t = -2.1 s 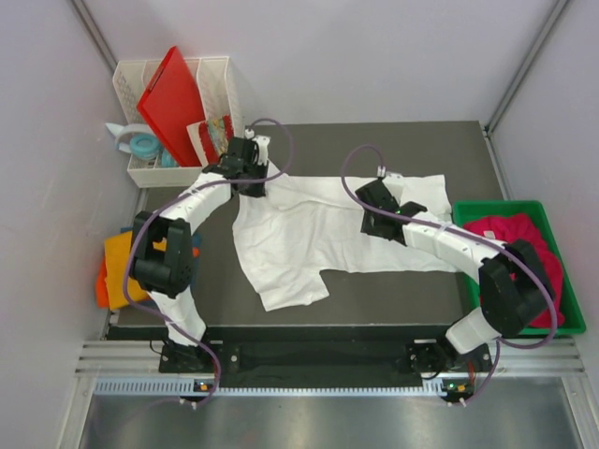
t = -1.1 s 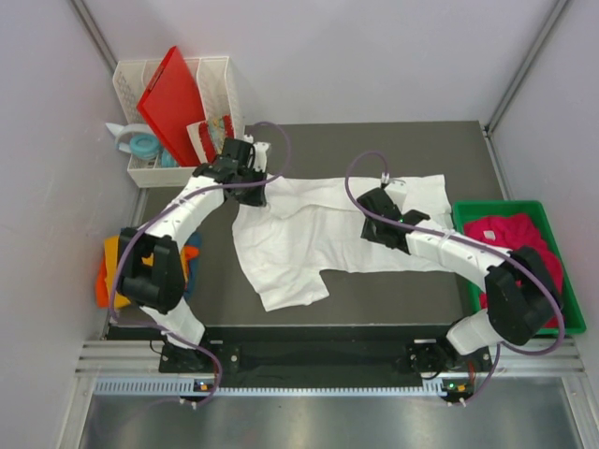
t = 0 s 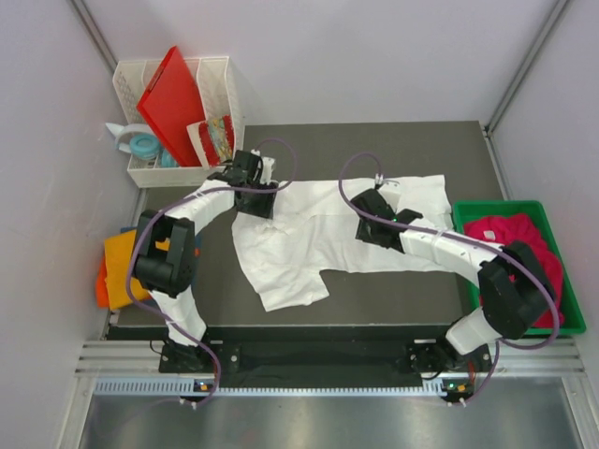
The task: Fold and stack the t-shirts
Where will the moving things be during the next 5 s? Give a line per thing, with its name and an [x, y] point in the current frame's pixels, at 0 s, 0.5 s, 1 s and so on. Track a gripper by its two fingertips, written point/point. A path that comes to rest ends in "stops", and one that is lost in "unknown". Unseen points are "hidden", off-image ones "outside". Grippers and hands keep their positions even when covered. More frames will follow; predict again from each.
white t-shirt: [331, 233] [331, 233] [331, 233] [331, 233] [331, 234] [331, 235] [331, 235] [331, 234] [331, 229] [329, 218] [328, 209]
robot's left gripper: [256, 213]/[272, 217] [264, 184]/[275, 187] [276, 197]/[276, 197] [271, 195]/[271, 195] [272, 191]/[272, 191] [270, 185]/[274, 186] [267, 209]/[268, 209] [267, 221]/[267, 221] [269, 212]/[269, 212] [269, 191]/[269, 191] [268, 187]/[269, 187]
robot's right gripper: [364, 232]/[374, 234] [350, 223]/[354, 224] [303, 214]/[303, 214] [289, 225]/[289, 225] [291, 238]/[291, 238] [287, 219]/[305, 219] [398, 205]/[402, 205] [394, 217]/[394, 217] [391, 207]/[391, 207] [387, 194]/[387, 194] [383, 186]/[385, 187]

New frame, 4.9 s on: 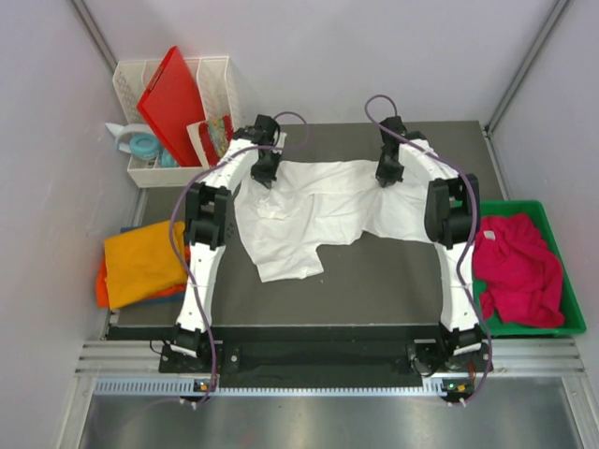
robot's left gripper: [268, 188]/[269, 188] [258, 190]/[261, 190] [254, 241]/[257, 242] [255, 247]/[259, 248] [207, 212]/[212, 212] [220, 227]/[225, 228] [205, 217]/[234, 219] [201, 215]/[230, 215] [201, 215]/[230, 215] [212, 204]/[244, 204] [243, 249]/[276, 245]
robot's right gripper: [383, 186]/[384, 186] [395, 167]/[413, 173] [392, 239]/[410, 243] [385, 247]/[403, 252] [382, 250]/[400, 255] [382, 250]/[401, 254] [388, 246]/[408, 250] [387, 216]/[409, 218] [402, 221]/[423, 223] [404, 234]/[426, 235] [396, 231]/[418, 231]

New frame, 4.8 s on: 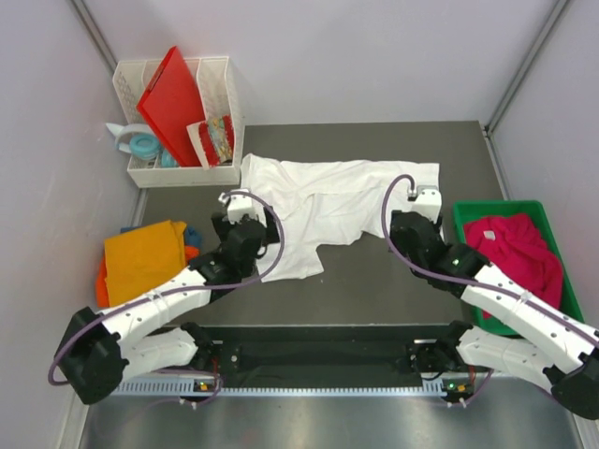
robot's left gripper: [236, 224]/[269, 219] [242, 276]/[274, 264] [253, 290]/[277, 285] [261, 279]/[274, 275] [265, 275]/[268, 274] [253, 274]/[275, 268] [250, 264]/[271, 258] [262, 255]/[270, 253] [269, 251]/[269, 251] [276, 268]/[276, 268] [275, 244]/[275, 244]
robot's right gripper: [398, 232]/[419, 233] [394, 230]/[416, 231] [394, 231]/[415, 233] [395, 236]/[416, 237] [393, 238]/[414, 239] [391, 239]/[411, 240] [388, 242]/[409, 242] [388, 243]/[408, 243] [388, 247]/[408, 247] [387, 252]/[407, 252] [386, 251]/[406, 252]

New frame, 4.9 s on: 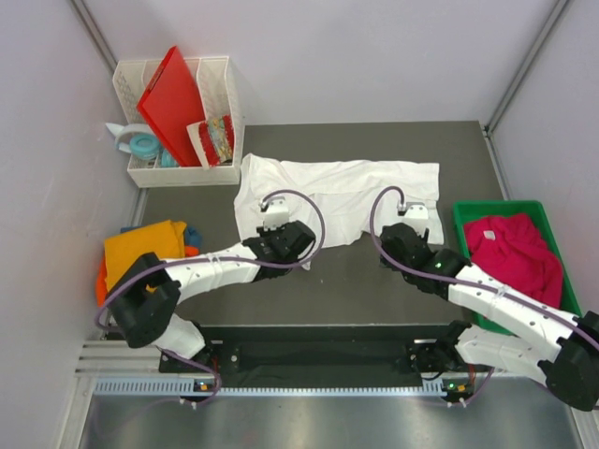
robot's left gripper: [275, 241]/[275, 241] [268, 224]/[284, 222] [261, 225]/[275, 222] [269, 230]/[281, 228] [273, 225]/[279, 224] [277, 226]/[277, 226] [252, 222]/[252, 222] [238, 266]/[238, 266] [241, 271]/[241, 271] stops
robot's right gripper: [386, 251]/[406, 252] [386, 251]/[406, 252] [386, 253]/[405, 253] [386, 253]/[406, 254] [386, 254]/[406, 254] [386, 254]/[406, 255] [389, 245]/[410, 248] [402, 241]/[421, 249] [422, 246]/[437, 256] [427, 248]/[442, 257] [436, 248]/[436, 249]

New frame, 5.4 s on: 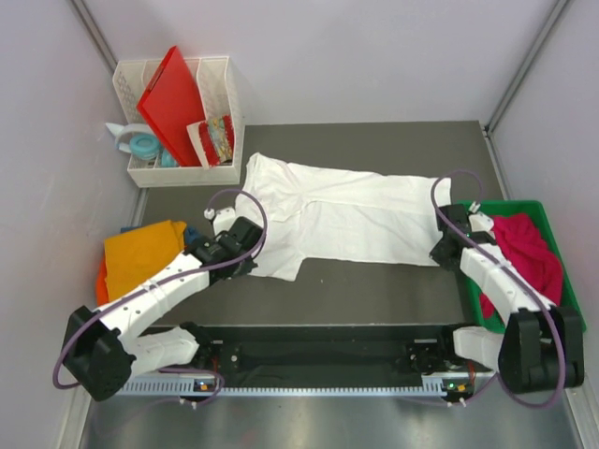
white t-shirt: [336, 217] [337, 224] [338, 219] [342, 212] [345, 208] [346, 205] stops
robot's left gripper: [243, 266]/[243, 266] [244, 275]/[244, 275] [248, 245]/[248, 245] [254, 215]/[254, 215] [258, 181]/[258, 181] [263, 169]/[263, 169] [269, 161]/[269, 161] [267, 163]/[267, 163] [265, 168]/[271, 166] [258, 163]/[277, 156] [285, 204]/[286, 204]
robot's right gripper: [443, 262]/[443, 262] [438, 276]/[438, 276] [441, 255]/[441, 255] [448, 240]/[448, 240] [449, 235]/[449, 235] [445, 235]/[445, 235] [442, 229]/[442, 229] [444, 225]/[444, 225] [442, 219]/[446, 222] [422, 183]/[442, 195] [409, 208]/[410, 208]

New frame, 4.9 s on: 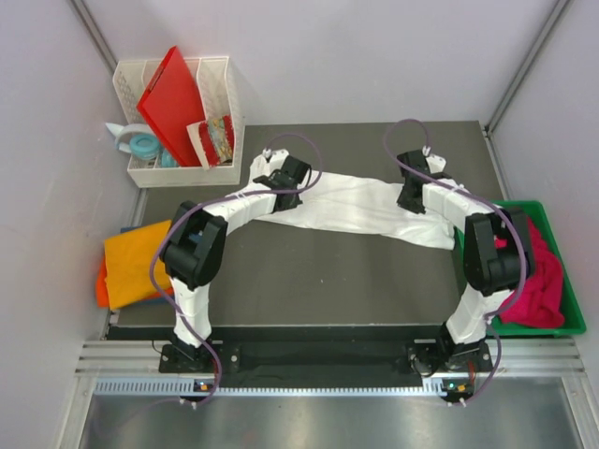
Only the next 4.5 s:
white t-shirt: [346, 201] [347, 201] [346, 205] [341, 219] [336, 232] [327, 241] stops
robot's left gripper: [286, 202]/[286, 202] [283, 207]/[284, 207] [283, 205]/[284, 204] [287, 196]/[289, 196] [299, 185]/[300, 185] [314, 183]/[316, 182] [322, 183]/[326, 182] [299, 171]/[306, 169] [302, 229]/[302, 229] [309, 228]/[309, 228]
robot's right gripper: [409, 207]/[411, 208] [406, 196]/[410, 197] [410, 199]/[412, 200] [404, 221]/[407, 222] [379, 254]/[383, 255] [330, 290]/[334, 290] [310, 285]/[316, 284] [338, 196]/[345, 196] [347, 211]/[347, 211] [347, 216]/[347, 216]

